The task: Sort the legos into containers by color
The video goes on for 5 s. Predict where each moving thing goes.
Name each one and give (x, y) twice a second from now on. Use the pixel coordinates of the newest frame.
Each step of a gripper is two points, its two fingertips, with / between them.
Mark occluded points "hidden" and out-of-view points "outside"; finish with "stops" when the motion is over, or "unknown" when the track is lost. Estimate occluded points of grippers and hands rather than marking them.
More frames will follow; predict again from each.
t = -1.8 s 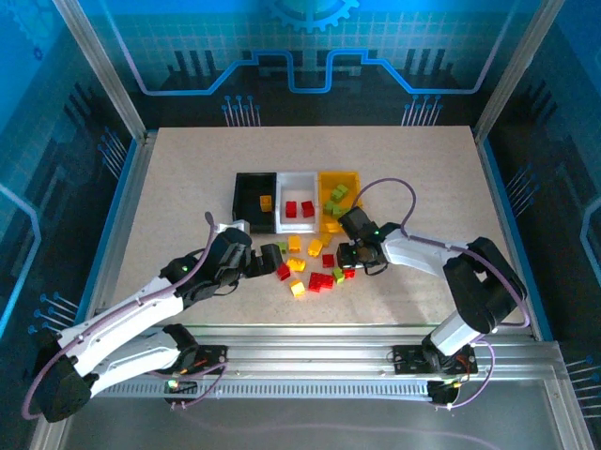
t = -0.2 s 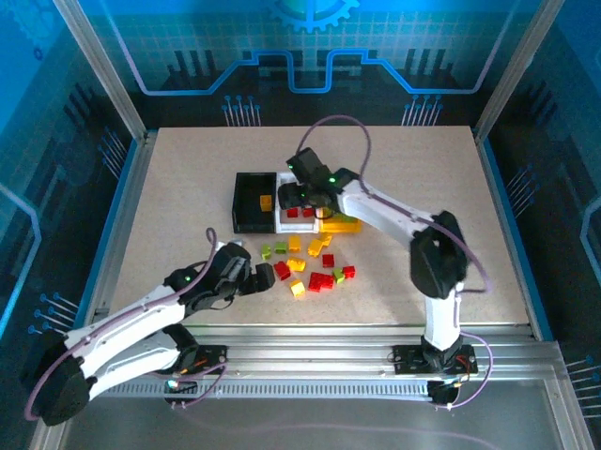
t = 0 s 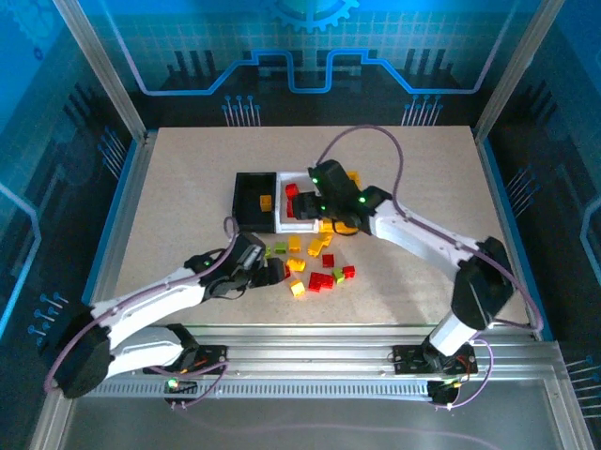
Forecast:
red lego brick: (282, 271) hidden hidden hidden hidden (300, 216) hidden (300, 216) stops
robot's left gripper: (251, 275)/(278, 271) (271, 272)/(290, 270) (261, 275)/(282, 273) (267, 265)/(278, 264) (294, 209)/(305, 208) (290, 202)/(317, 200) (293, 211)/(326, 210) (265, 254)/(297, 251) (263, 256)/(294, 252) (256, 260)/(288, 256) (245, 273)/(277, 268)
robot's right gripper: (299, 205)/(321, 202) (322, 224)/(345, 222) (325, 224)/(348, 222) (330, 224)/(354, 223) (342, 230)/(365, 230) (345, 241)/(369, 242) (346, 261)/(369, 262) (343, 264)/(363, 265) (348, 268)/(362, 268) (349, 256)/(359, 256) (297, 200)/(307, 199)

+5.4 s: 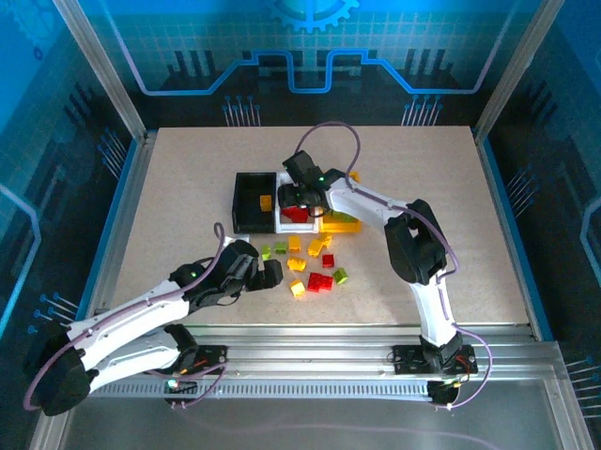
green lego brick: (266, 251) hidden hidden hidden hidden hidden hidden hidden (349, 207) stops
robot's left gripper: (245, 275)/(276, 270) (245, 266)/(266, 262) (253, 248)/(271, 246) (256, 249)/(264, 247) (284, 221)/(291, 221) (340, 200)/(347, 200) (343, 201)/(365, 200) (311, 206)/(341, 205) (259, 258)/(290, 255) (250, 267)/(281, 262) (250, 268)/(281, 263)
robot's right gripper: (285, 199)/(305, 197) (296, 195)/(317, 194) (308, 207)/(329, 206) (312, 210)/(333, 209) (334, 217)/(355, 218) (364, 237)/(386, 240) (369, 243)/(392, 246) (352, 263)/(373, 267) (336, 272)/(354, 277) (339, 271)/(347, 273) (339, 211)/(347, 212)

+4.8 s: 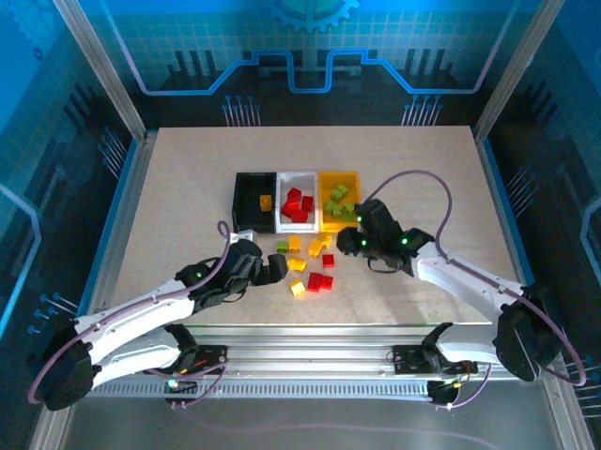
yellow lego brick: (297, 288) (297, 288) (297, 288) hidden hidden hidden hidden hidden hidden (255, 204) (255, 204)
robot's left gripper: (250, 267)/(281, 263) (249, 270)/(280, 265) (249, 272)/(280, 268) (276, 286)/(304, 290) (283, 285)/(304, 288) (285, 282)/(297, 284) (244, 226)/(255, 223) (239, 205)/(259, 199) (260, 213)/(293, 209) (281, 259)/(309, 263) (282, 263)/(303, 267)
robot's right gripper: (341, 240)/(348, 241) (331, 196)/(339, 196) (326, 191)/(347, 192) (336, 210)/(358, 211) (340, 210)/(362, 211) (342, 212)/(364, 214) (345, 215)/(367, 217) (349, 215)/(371, 218) (352, 218)/(374, 221) stops

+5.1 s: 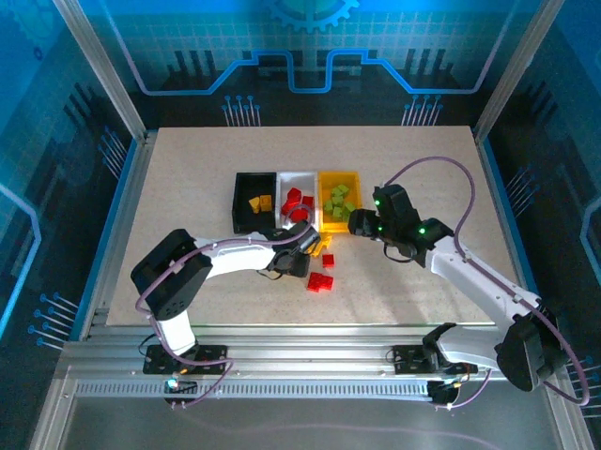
robot's left gripper: (283, 263)/(300, 267) (272, 241)/(287, 242) (244, 206)/(258, 203) (241, 202)/(268, 196) (281, 220)/(302, 220) (287, 237)/(305, 238) (288, 242)/(303, 243) (287, 240)/(297, 241) (242, 202)/(254, 200) (232, 186)/(256, 180) (272, 202)/(305, 201)

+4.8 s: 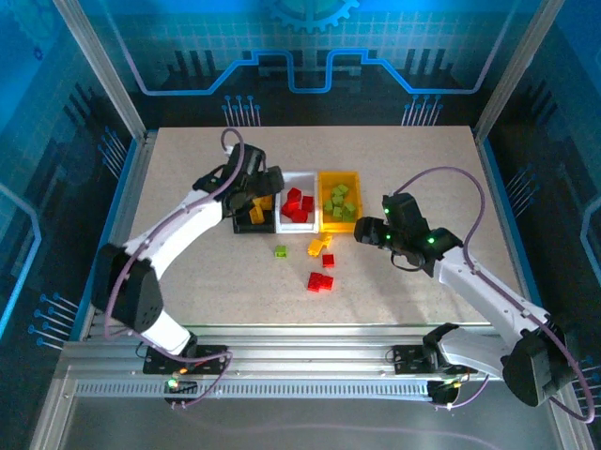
yellow lego brick: (315, 247) hidden hidden hidden hidden hidden hidden hidden (249, 216) stops
red lego brick: (328, 261) (328, 261) (328, 261) (328, 261) (328, 261) (328, 261) (328, 261) hidden hidden hidden (303, 213)
robot's left gripper: (241, 186)/(274, 179) (297, 236)/(324, 243) (305, 244)/(325, 252) (309, 244)/(322, 249) (299, 231)/(310, 234) (242, 203)/(253, 202) (243, 197)/(275, 190) (244, 242)/(274, 234) (234, 260)/(264, 250) (233, 266)/(262, 256) (234, 267)/(263, 256)
robot's right gripper: (361, 228)/(384, 232) (361, 230)/(383, 234) (361, 229)/(384, 233) (364, 227)/(387, 232) (366, 227)/(388, 232) (366, 228)/(388, 233) (355, 235)/(378, 239) (318, 256)/(340, 254) (326, 257)/(335, 256) (302, 206)/(312, 204) (293, 203)/(311, 200)

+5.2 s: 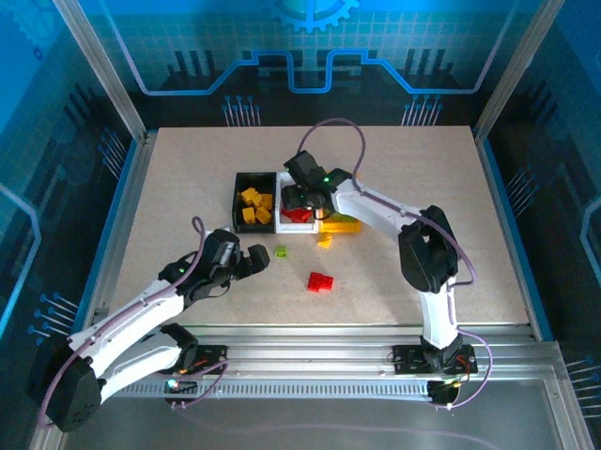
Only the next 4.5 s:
red lego brick: (326, 282) (325, 288) (325, 294) (324, 299) hidden hidden hidden (307, 197) stops
robot's left gripper: (234, 267)/(263, 256) (234, 267)/(263, 256) (234, 269)/(264, 258) (234, 272)/(263, 261) (234, 273)/(263, 262) (234, 273)/(263, 262) (236, 274)/(265, 263) (239, 275)/(267, 265) (283, 268)/(309, 270) (304, 277)/(320, 283)
robot's right gripper: (291, 200)/(313, 197) (308, 245)/(332, 239) (303, 274)/(324, 267) (308, 301)/(328, 290) (318, 306)/(332, 296) (307, 265)/(318, 259) (291, 200)/(303, 198) (287, 188)/(308, 186) (317, 217)/(340, 215) (343, 229)/(368, 229)

